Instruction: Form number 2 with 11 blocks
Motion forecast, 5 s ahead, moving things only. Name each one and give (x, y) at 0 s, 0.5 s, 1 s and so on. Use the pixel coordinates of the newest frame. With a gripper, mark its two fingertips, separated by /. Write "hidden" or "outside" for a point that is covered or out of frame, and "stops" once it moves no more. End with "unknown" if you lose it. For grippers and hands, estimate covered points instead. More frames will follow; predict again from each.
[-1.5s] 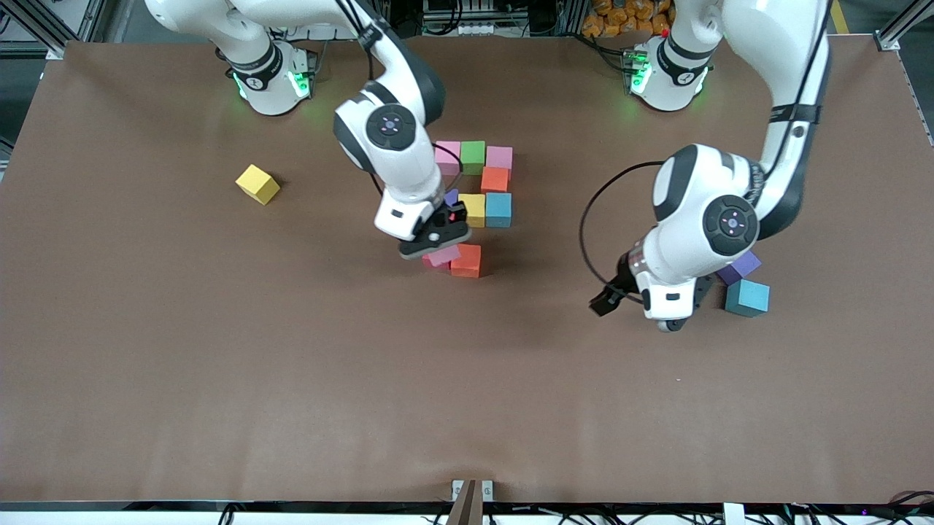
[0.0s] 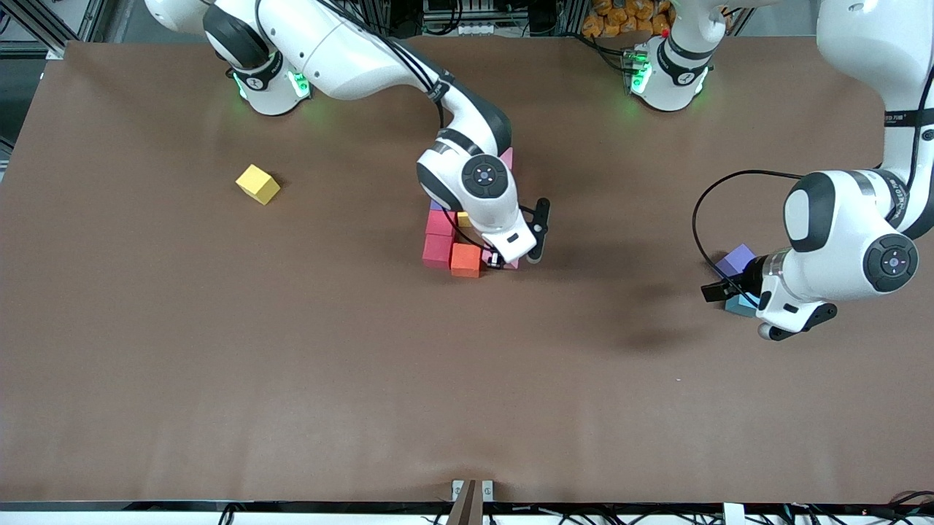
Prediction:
robot's left gripper: (706, 292)/(743, 275) (726, 293)/(764, 277) (728, 293)/(765, 278) (727, 293)/(765, 278) (727, 293)/(765, 278) (735, 294)/(774, 279) (750, 281)/(792, 267) (762, 245)/(810, 234) (766, 206)/(819, 196) (781, 198)/(838, 188) (792, 196)/(855, 189)
robot's right gripper: (502, 261)/(506, 240) (498, 261)/(500, 240) (495, 262)/(497, 241) (494, 265)/(495, 244) (494, 274)/(497, 238) (473, 262)/(482, 223) (352, 267)/(386, 230) (185, 260)/(240, 236) (75, 231)/(134, 221) (74, 228)/(129, 220) (101, 202)/(154, 195)

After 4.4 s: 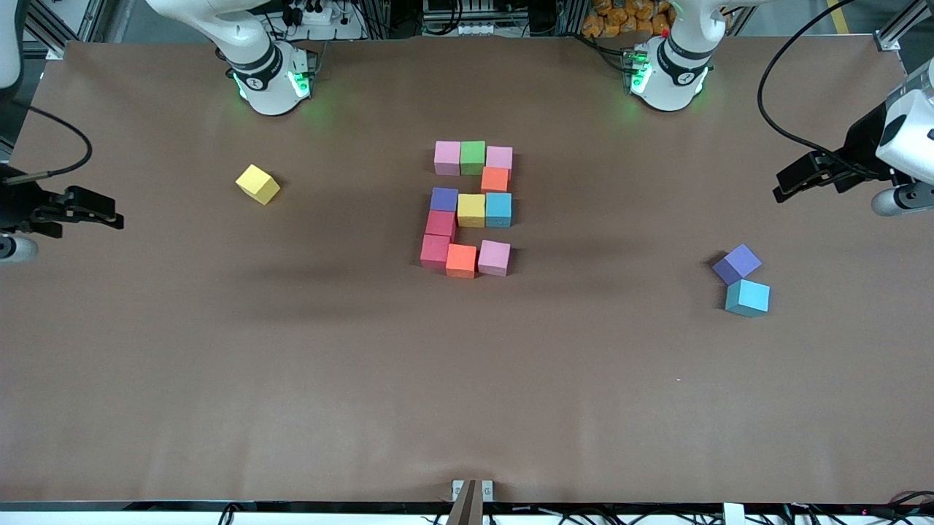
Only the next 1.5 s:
robot's left gripper: (778, 198)/(833, 188) (790, 196)/(852, 188) (780, 192)/(843, 187) (775, 191)/(838, 187)
robot's right gripper: (66, 231)/(122, 223) (100, 202)/(153, 194) (105, 202)/(158, 195) (111, 201)/(165, 193)

